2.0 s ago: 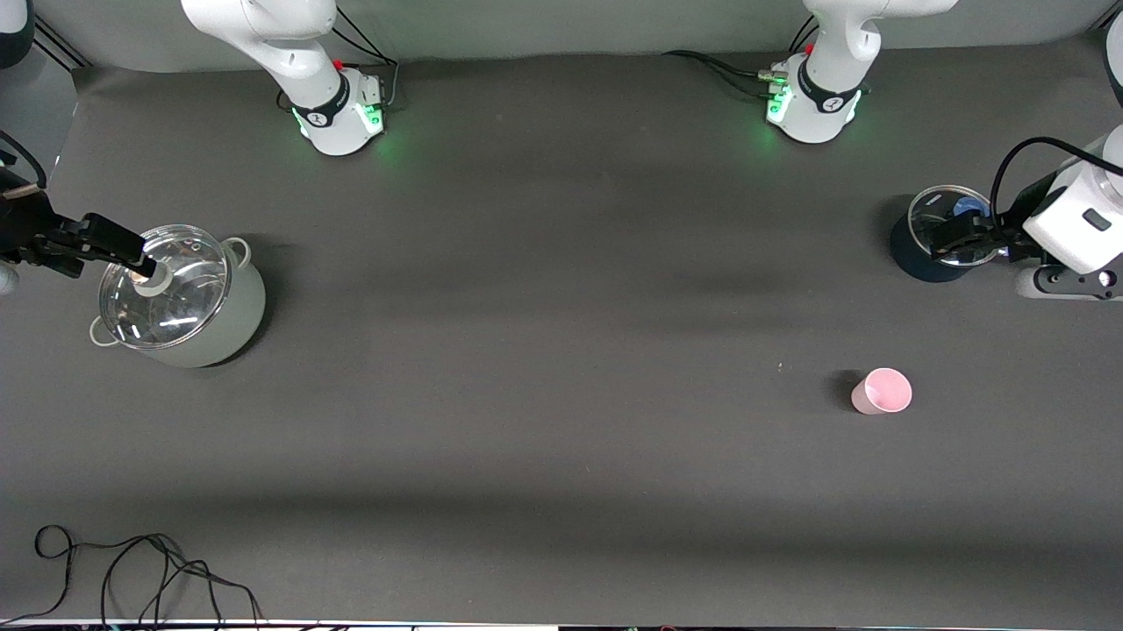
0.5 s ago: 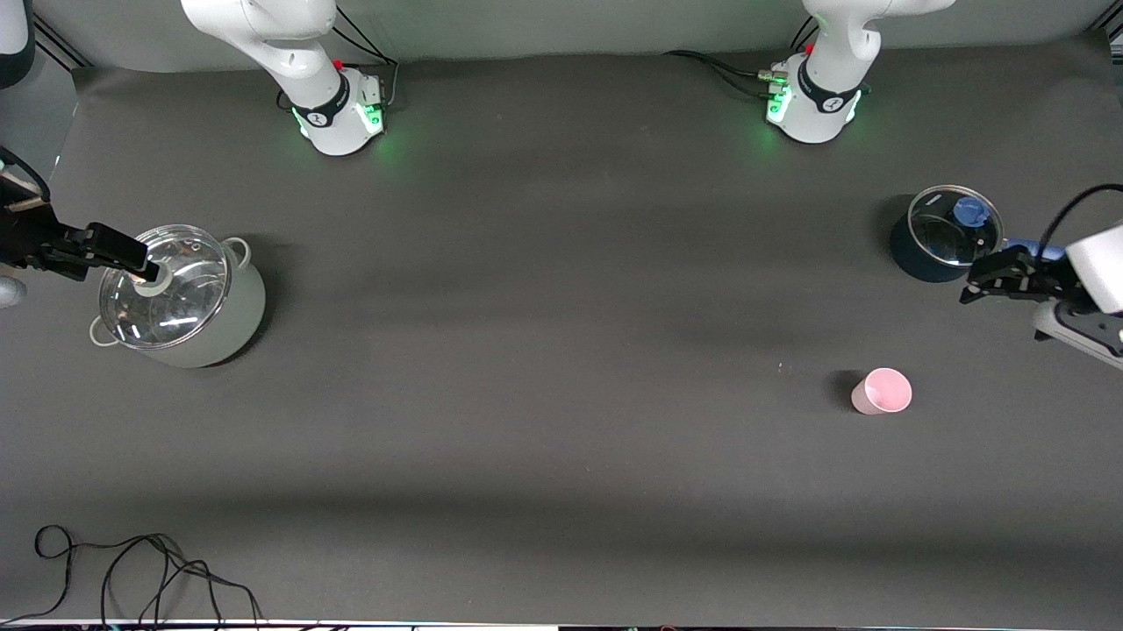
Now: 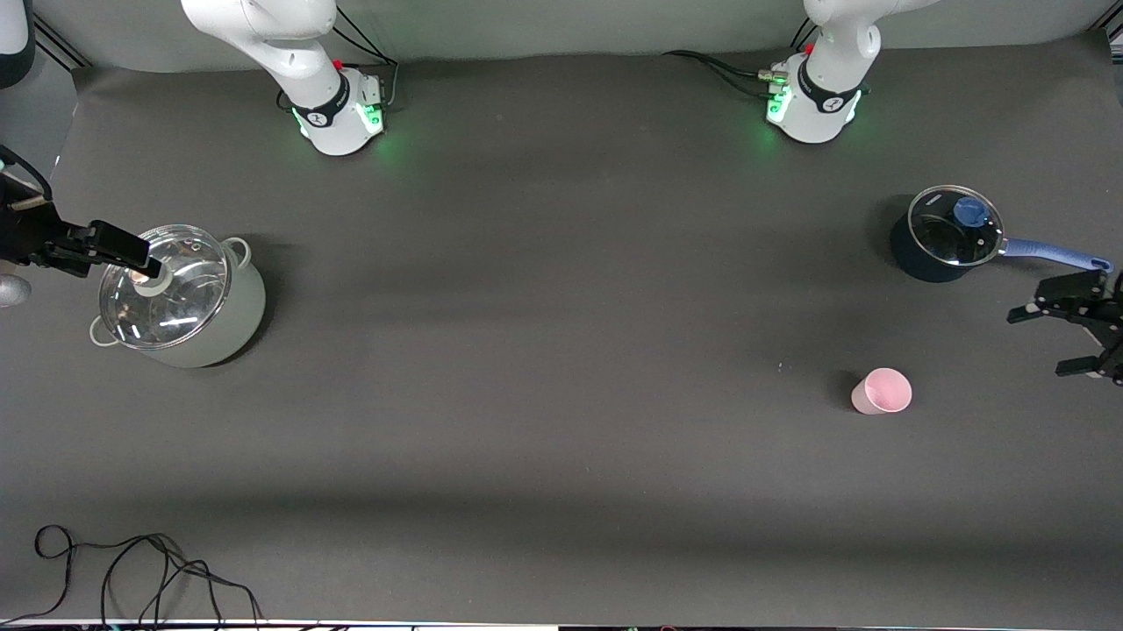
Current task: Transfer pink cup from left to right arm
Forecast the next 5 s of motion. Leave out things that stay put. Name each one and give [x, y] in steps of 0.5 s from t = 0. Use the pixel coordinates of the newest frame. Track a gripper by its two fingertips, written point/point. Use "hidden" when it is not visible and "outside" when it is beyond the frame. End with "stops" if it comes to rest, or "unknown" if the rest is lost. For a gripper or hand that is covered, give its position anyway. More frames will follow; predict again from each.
pink cup: [883, 391] [883, 391] [883, 391] [883, 391] [883, 391] [883, 391] [883, 391] [881, 401] [840, 410] [743, 384] [646, 358]
robot's left gripper: [1011, 320]/[1055, 368] [1019, 330]/[1041, 385] [972, 344]/[987, 396] [929, 358]/[947, 405] [889, 374]/[910, 418] [864, 378]/[884, 423] [851, 385]/[867, 420] [852, 391]/[865, 422] [816, 416]/[830, 450] [709, 399]/[727, 434] [619, 349]/[636, 387]
robot's right gripper: [91, 271]/[156, 271] [91, 271]/[156, 271] [92, 270]/[157, 271] [92, 270]/[157, 270] [92, 270]/[157, 270] [93, 270]/[158, 270] [91, 270]/[156, 271] [86, 270]/[151, 271] [88, 270]/[152, 272] [91, 269]/[155, 271] [172, 247]/[223, 277]

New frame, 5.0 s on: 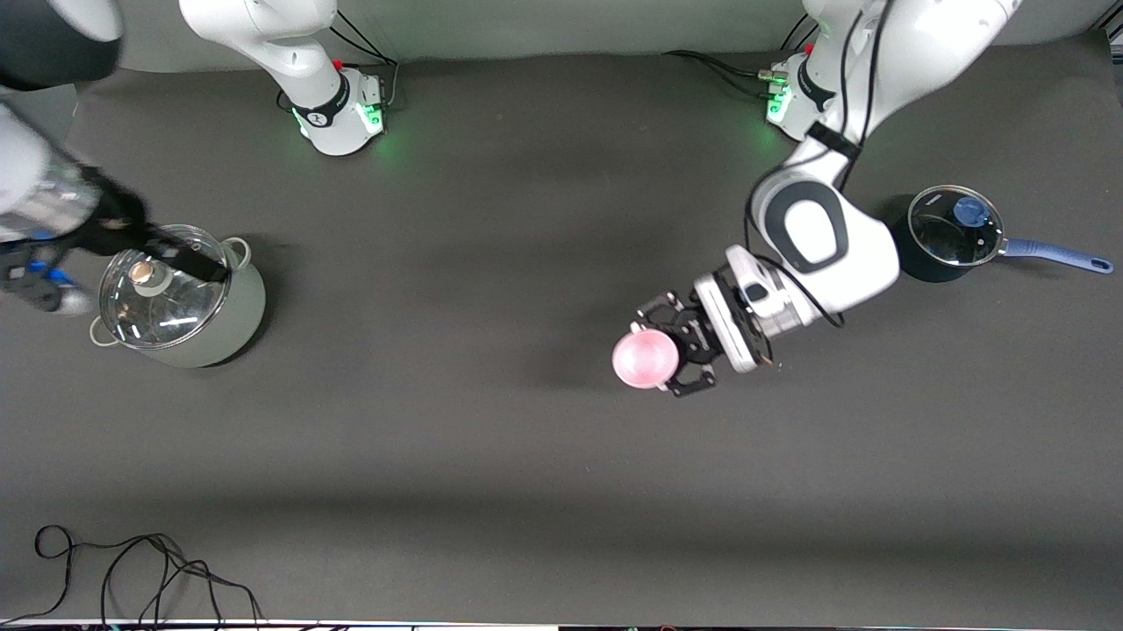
pink cup: [646, 358] [565, 271] [533, 231] [534, 232] [535, 233] [537, 235] [538, 239] [534, 245] [525, 253] [449, 263] [310, 266]
robot's left gripper: [618, 349]/[636, 386] [548, 274]/[566, 312] [516, 235]/[533, 272] [517, 236]/[534, 273] [519, 238]/[536, 275] [520, 239]/[537, 276] [522, 241]/[540, 278] [524, 232]/[552, 287] [558, 263]/[585, 319] [644, 268]/[655, 328] [767, 242]/[772, 292]
robot's right gripper: [173, 247]/[224, 276] [306, 231]/[339, 279] [396, 218]/[423, 271] [491, 164]/[527, 212] [507, 190]/[540, 236] [516, 215]/[524, 226] [519, 219]/[520, 221] [517, 221]/[518, 222] [513, 228]/[513, 229] [424, 248]/[425, 249] [278, 258]/[279, 259]

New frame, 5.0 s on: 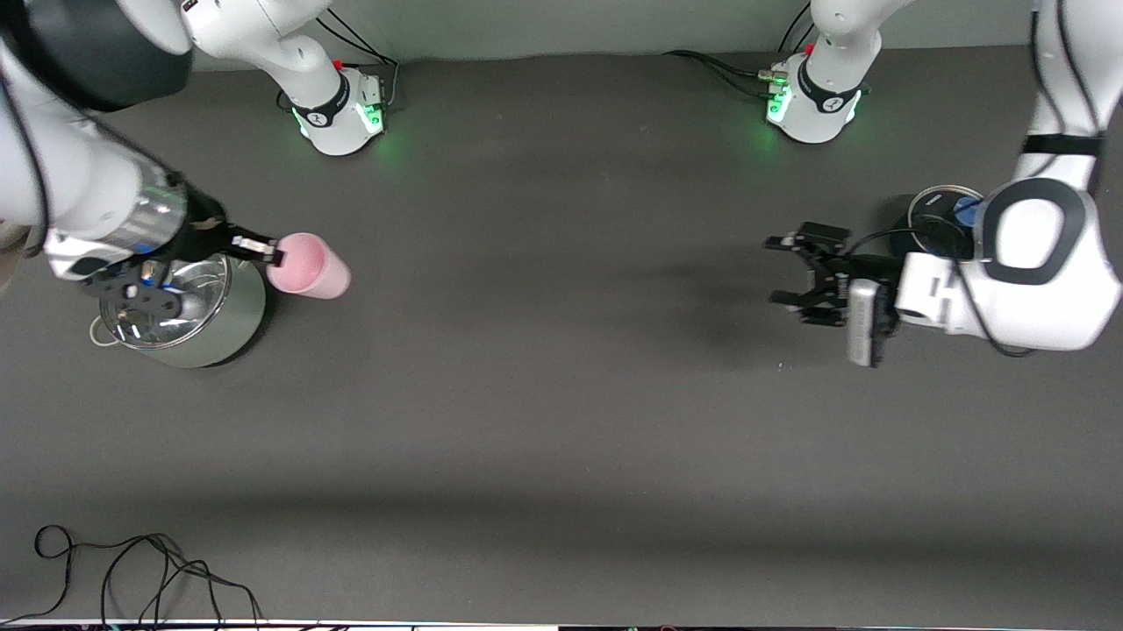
pink cup: [309, 266] [275, 292] [276, 320] [294, 330] [305, 333] stops
robot's left gripper: [768, 242]/[772, 292] [872, 243]/[898, 284] [944, 253]/[995, 280] [973, 253]/[1041, 260] [947, 250]/[1019, 251] [941, 253]/[1012, 255] [937, 256]/[1008, 258] [940, 257]/[1011, 259] [942, 258]/[1014, 261] [935, 259]/[1007, 263] [936, 265]/[1008, 268]
robot's right gripper: [277, 258]/[279, 259] [246, 288]/[247, 289] [251, 316]/[252, 316] [270, 326]/[271, 326] [283, 329]/[285, 330] [269, 328]/[286, 330] [192, 294]/[238, 296] [112, 236]/[167, 238] [83, 228]/[144, 231] stops

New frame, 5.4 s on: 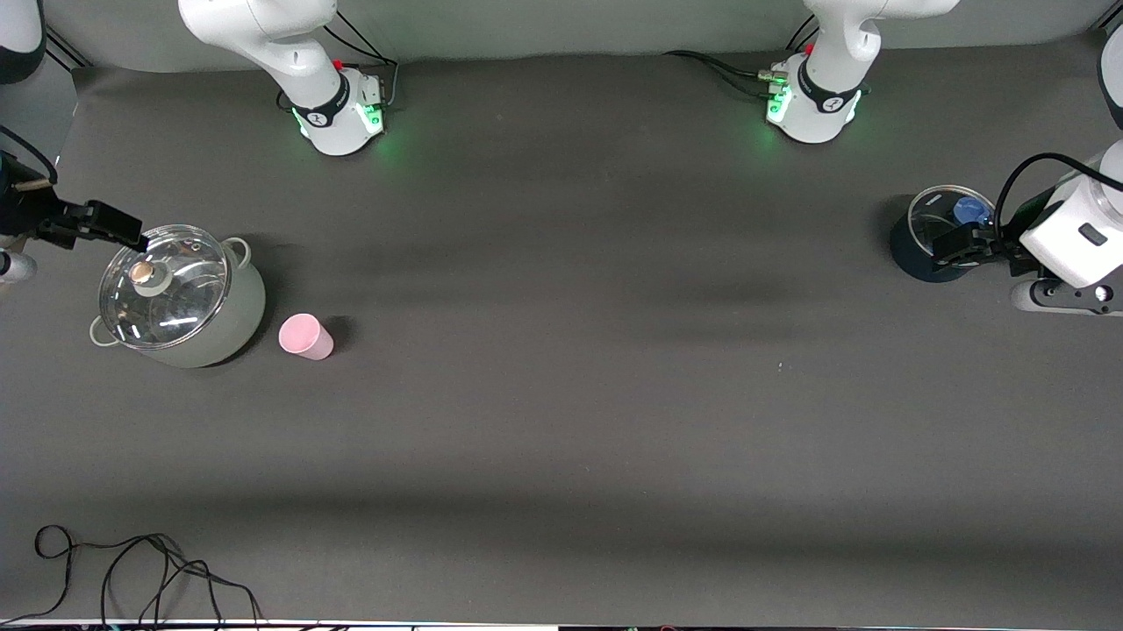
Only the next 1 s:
robot's right gripper: [77, 242]/[144, 245] [71, 264]/[140, 267] [79, 270]/[148, 272]

